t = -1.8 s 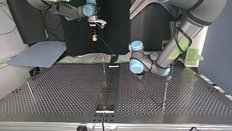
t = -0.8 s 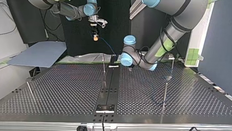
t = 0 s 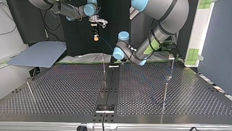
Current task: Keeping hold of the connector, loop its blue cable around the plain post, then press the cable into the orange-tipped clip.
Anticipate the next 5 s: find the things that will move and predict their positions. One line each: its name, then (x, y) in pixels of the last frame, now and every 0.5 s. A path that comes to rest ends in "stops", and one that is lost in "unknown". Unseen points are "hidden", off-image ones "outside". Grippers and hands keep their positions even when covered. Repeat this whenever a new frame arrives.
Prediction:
blue cable with connector: (143, 75) (143, 74) (143, 74) (143, 74) (143, 74) (143, 73) (144, 72) (145, 71) (145, 71) (144, 71) (142, 71)
robot's left gripper: (124, 62) (123, 56) (121, 52) (119, 50) (115, 49) (115, 50) (117, 49) (118, 49) (117, 49) (115, 53) (113, 54)
robot's right gripper: (97, 38) (97, 38) (98, 38) (98, 38) (98, 38) (98, 38) (97, 38) (96, 39) (95, 40) (92, 43) (88, 46)

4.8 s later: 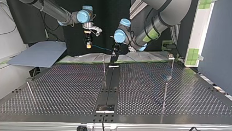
blue cable with connector: (143, 71) (142, 71) (140, 72) (140, 72) (139, 72) (139, 73) (139, 73) (138, 73) (138, 73) (138, 74) (138, 75)
robot's left gripper: (114, 54) (113, 54) (112, 57) (111, 57) (112, 58) (112, 59) (113, 59) (114, 60) (115, 58) (115, 57) (114, 55)
robot's right gripper: (90, 46) (87, 47) (86, 48) (85, 49) (84, 48) (83, 49) (83, 49) (83, 49) (83, 49) (83, 49) (85, 48)

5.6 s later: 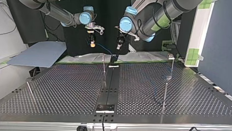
robot's left gripper: (119, 47) (121, 43) (121, 44) (122, 44) (123, 45) (119, 47) (117, 49) (116, 51) (115, 51) (117, 51) (118, 52)
robot's right gripper: (93, 45) (93, 45) (93, 45) (93, 45) (93, 44) (97, 44) (98, 44) (101, 43) (103, 43) stops

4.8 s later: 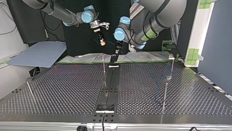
robot's left gripper: (118, 52) (120, 50) (120, 49) (120, 59) (118, 65) (120, 63) (121, 56) (126, 56) (123, 53) (122, 55) (122, 53)

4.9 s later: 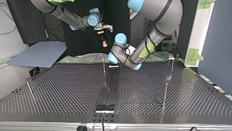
blue cable with connector: (146, 72) (146, 72) (147, 71) (147, 70) (147, 70) (147, 70) (147, 70) (147, 69) (148, 69) (149, 68) (150, 67)
robot's left gripper: (123, 53) (122, 51) (122, 50) (123, 47) (123, 46) (124, 44) (123, 44) (122, 45) (122, 45) (124, 43) (125, 45)
robot's right gripper: (105, 44) (105, 44) (105, 44) (106, 44) (106, 44) (106, 44) (106, 43) (106, 43) (105, 43) (103, 43) (99, 45)

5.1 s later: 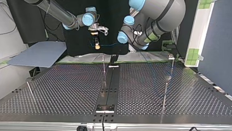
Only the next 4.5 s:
blue cable with connector: (150, 67) (149, 67) (147, 67) (146, 67) (144, 68) (143, 68) (141, 69) (140, 69) (138, 70) (137, 70)
robot's left gripper: (126, 45) (124, 48) (121, 51) (117, 53) (114, 55) (113, 56) (112, 58) (112, 59) (114, 61) (115, 65)
robot's right gripper: (98, 46) (93, 48) (90, 49) (87, 49) (84, 52) (81, 54) (79, 55) (78, 56) (76, 58) (74, 60)

